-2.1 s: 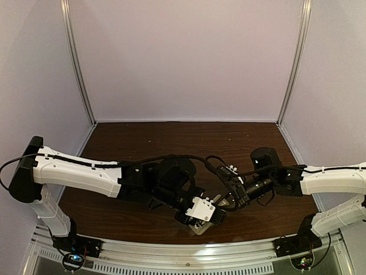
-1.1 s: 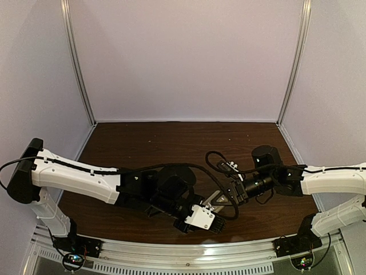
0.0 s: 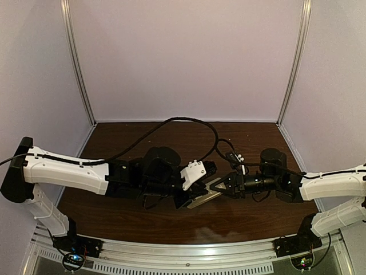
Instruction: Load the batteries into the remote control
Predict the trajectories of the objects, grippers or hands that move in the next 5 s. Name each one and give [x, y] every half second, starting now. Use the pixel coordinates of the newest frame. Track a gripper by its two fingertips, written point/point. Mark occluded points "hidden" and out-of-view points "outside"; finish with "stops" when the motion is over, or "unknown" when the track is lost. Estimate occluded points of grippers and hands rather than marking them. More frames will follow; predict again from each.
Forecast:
grey remote control: [205, 194] [205, 198] [207, 208] [206, 209] [206, 208] [206, 205] [208, 205] [212, 206] [221, 199] [230, 186] [235, 184]
small white battery: hidden [200, 200] [202, 210] [202, 212] [202, 213] hidden hidden [206, 208] [215, 201] [224, 187] [229, 185]
robot's left gripper: [205, 187]/[207, 192] [203, 190]/[204, 196] [197, 203]/[194, 216] [199, 206]/[194, 219] [203, 203]/[200, 216] [207, 203]/[206, 214] [208, 205]/[207, 208] [194, 186]/[193, 190] [178, 221]/[177, 223] [184, 222]/[183, 224] [192, 220]/[189, 223]
robot's right gripper: [211, 187]/[212, 188] [211, 192]/[213, 193] [213, 200]/[213, 202] [212, 201]/[213, 203] [212, 200]/[212, 201] [211, 198]/[212, 200] [212, 197]/[213, 198] [219, 199]/[220, 199] [228, 189]/[229, 190] [237, 181]/[238, 182] [241, 179]/[242, 180]

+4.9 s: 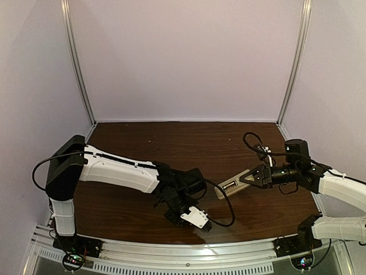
grey remote control: [234, 184] [236, 184] [236, 184] [238, 184] [240, 185] [241, 185] [241, 186] [241, 186] [238, 187] [230, 188] [223, 189]
small white battery: [229, 185] [230, 185] [231, 185] [233, 185] [235, 186] [235, 186] [236, 187] [236, 187] [233, 188] [225, 189] [217, 191]
small white battery: hidden hidden [188, 218] [188, 218] [188, 218] hidden hidden hidden hidden [205, 176] [220, 185]
robot's left gripper: [190, 222]/[189, 224] [193, 218]/[189, 224] [201, 188]/[196, 206] [177, 185]/[196, 200] [178, 212]/[196, 214] [185, 215]/[198, 217] [182, 216]/[193, 218] [186, 217]/[189, 218] [183, 207]/[185, 208] [206, 175]/[207, 177] [221, 187]/[222, 189]
robot's right gripper: [240, 179]/[241, 180] [242, 179]/[243, 180] [242, 179]/[243, 181] [244, 179]/[246, 180] [246, 180]/[248, 181] [247, 181]/[248, 182] [247, 180]/[248, 181] [247, 180]/[248, 181] [245, 183]/[246, 185] [235, 185]/[236, 186] [228, 182]/[228, 184]

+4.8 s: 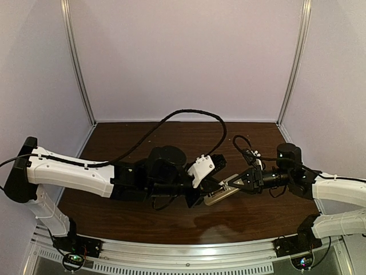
grey remote control: [224, 190] [222, 188] [221, 187] [221, 187] [220, 192] [219, 201] [214, 209] [210, 216] [208, 217] [208, 217] [207, 215]
small white battery: [217, 191] hidden hidden hidden [214, 195] [213, 203] [209, 213] [204, 221] [203, 222] hidden hidden
small white battery: [220, 185] [220, 185] [221, 186] [220, 186] [216, 193] [215, 205] [211, 214] [207, 221] [205, 223] hidden hidden
robot's left gripper: [219, 184]/[220, 186] [220, 187]/[221, 189] [219, 186]/[220, 188] [218, 185]/[219, 188] [215, 184]/[218, 190] [210, 189]/[210, 201] [212, 209]/[208, 218] [215, 212]/[213, 219] [215, 218]/[213, 221] [215, 219]/[214, 222] [210, 228]/[209, 230]
robot's right gripper: [229, 184]/[229, 185] [227, 180]/[227, 181] [226, 181]/[226, 183] [226, 181]/[226, 183] [226, 182]/[226, 184] [225, 195]/[226, 197] [218, 203]/[219, 204] [216, 210]/[216, 210] [214, 210]/[215, 211] [213, 209]/[214, 210] [214, 207]/[215, 207]

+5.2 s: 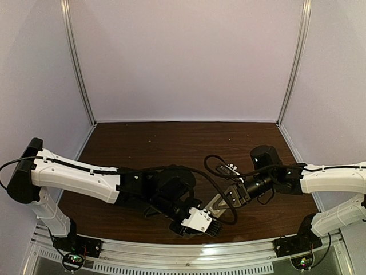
grey remote control: [206, 214] [208, 218] [208, 220] [208, 220] [209, 221] [210, 222] [211, 222] [212, 222] [212, 221] [213, 218] [210, 217]
robot's left gripper: [211, 228]/[208, 233] [213, 216]/[210, 223] [213, 215]/[210, 222] [212, 220]/[210, 222] [212, 221]/[212, 223] [213, 224]/[212, 225] [214, 224]/[213, 226] [215, 222]/[214, 224] [215, 222]/[214, 224] [217, 222]/[216, 225] [217, 219]/[213, 226]
robot's right gripper: [214, 207]/[215, 208] [214, 211]/[215, 212] [213, 212]/[214, 212] [213, 213]/[214, 213] [214, 214]/[215, 214] [215, 215]/[216, 215] [216, 216]/[217, 215] [216, 214]/[218, 214] [217, 212]/[218, 213] [217, 210]/[219, 211] [215, 210]/[216, 210]

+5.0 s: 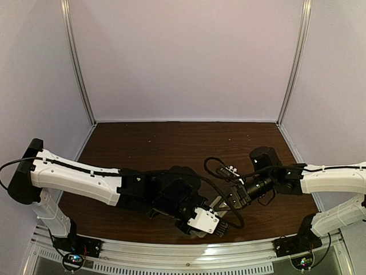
robot's left gripper: [217, 219]/[213, 227] [217, 218]/[213, 226] [207, 217]/[204, 222] [205, 215]/[202, 221] [207, 218]/[205, 223] [209, 219]/[206, 224] [209, 219]/[205, 226] [209, 219]/[205, 225] [210, 219]/[205, 226] [209, 221]/[208, 223] [210, 221]/[208, 225]

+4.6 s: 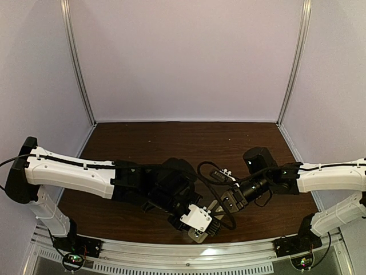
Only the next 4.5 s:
grey remote control: [206, 221] [207, 222] [208, 223] [209, 225] [212, 227] [211, 221] [208, 210] [209, 210] [216, 200] [222, 191]
small white battery: hidden hidden hidden hidden hidden hidden hidden [204, 214] [210, 203] [216, 194]
small white battery: hidden hidden hidden hidden hidden hidden hidden [206, 215] [212, 205] [217, 196]
robot's left gripper: [209, 221]/[208, 223] [210, 222]/[208, 225] [210, 224]/[209, 225] [212, 226]/[210, 229] [214, 230]/[213, 231] [215, 229]/[214, 229] [204, 246]/[201, 249] [205, 218]/[200, 227] [169, 168]/[175, 181] [169, 187]/[174, 198]
robot's right gripper: [211, 214]/[212, 214] [212, 216]/[213, 216] [212, 217]/[214, 217] [214, 219]/[215, 219] [216, 221]/[218, 221] [217, 218]/[219, 218] [213, 204]/[214, 204] [214, 203]/[216, 203] [225, 188]/[227, 188] [227, 186]/[228, 186]

